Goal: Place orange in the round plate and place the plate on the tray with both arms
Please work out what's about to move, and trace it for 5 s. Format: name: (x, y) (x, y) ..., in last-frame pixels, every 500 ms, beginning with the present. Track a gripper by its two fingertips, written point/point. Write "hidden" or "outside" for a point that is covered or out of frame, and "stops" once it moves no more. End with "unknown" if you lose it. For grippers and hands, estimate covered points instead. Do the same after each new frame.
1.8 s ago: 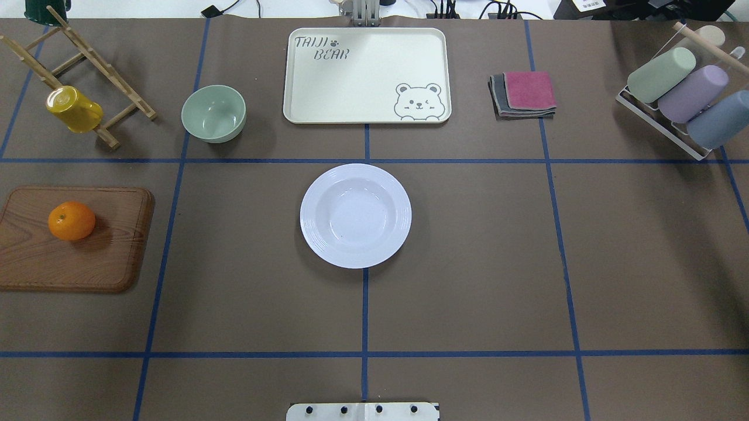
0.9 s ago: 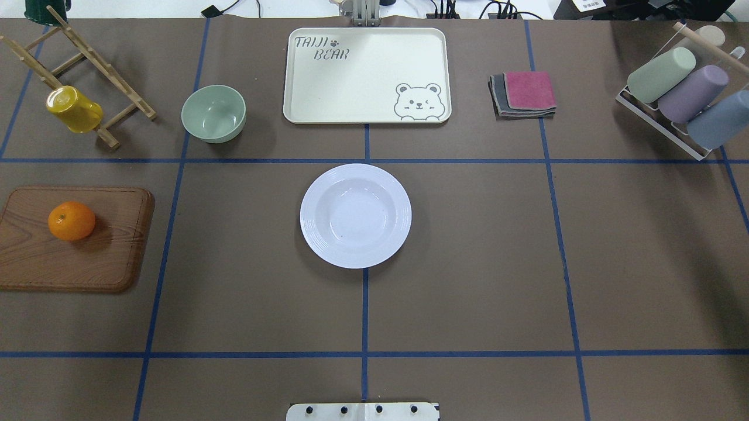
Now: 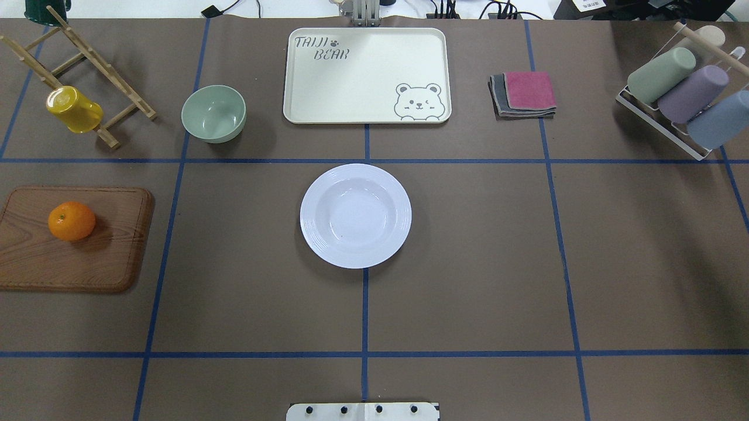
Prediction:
orange: (71, 221) (71, 221) (71, 221) (71, 221) (71, 221) (71, 221) (73, 220) (81, 209) (210, 187) (305, 186) (360, 197)
robot's left gripper: outside outside outside/(47, 178) (15, 188)/(62, 191) (40, 204)/(85, 208) (48, 215)/(91, 220) (58, 220)/(96, 225) (78, 204)/(114, 208) (189, 184)/(229, 181) (316, 186)/(354, 179) (344, 205)/(379, 199)

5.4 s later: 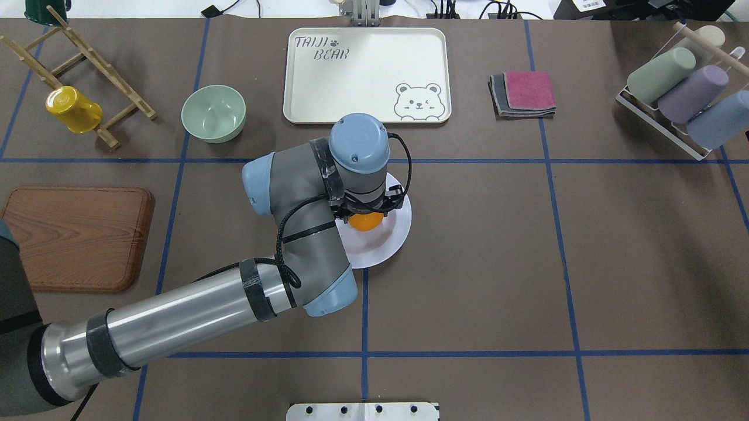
orange: (364, 213) (361, 213) (358, 213) (358, 213) (358, 213) (358, 213) (358, 213) (357, 211) (356, 206) (353, 198) (350, 168)
white round plate: (356, 215) (356, 215) (356, 215) (356, 215) (356, 215) (356, 215) (356, 215) (355, 213) (353, 208) (352, 202) (354, 176)
robot's left gripper: (346, 217)/(381, 212) (318, 206)/(363, 201) (186, 163)/(236, 168) outside/(23, 126) outside outside stops
robot's right gripper: outside (744, 131)/outside (686, 129)/(728, 130) (570, 155)/(609, 170) (473, 213)/(508, 233) (408, 248)/(436, 269) (391, 243)/(414, 261) (387, 229)/(407, 245) (390, 226)/(401, 236) (394, 210)/(399, 215) (392, 181)/(393, 183)

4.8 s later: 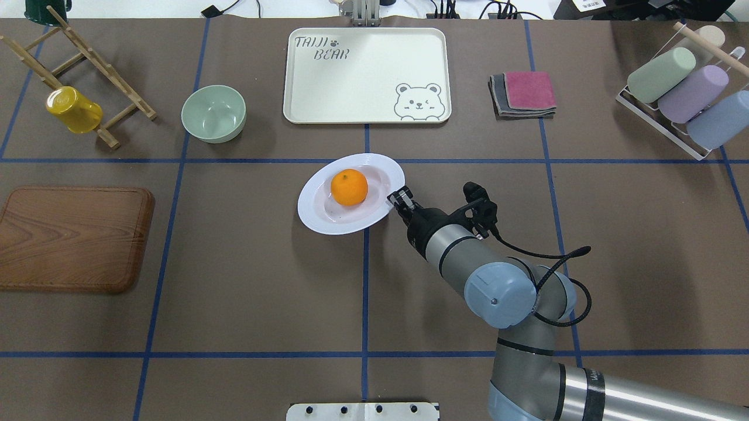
orange: (349, 187) (352, 135) (353, 110) (353, 89) (353, 67) stops
white round plate: (351, 193) (359, 146) (360, 122) (359, 100) (358, 79) stops
robot's right gripper: (393, 193)/(394, 195) (401, 154)/(402, 156) (402, 92)/(402, 94) (397, 63)/(397, 65) (386, 78)/(392, 94) (387, 83)/(417, 112) (483, 63)/(528, 72) (669, 61)/(719, 46) outside outside outside

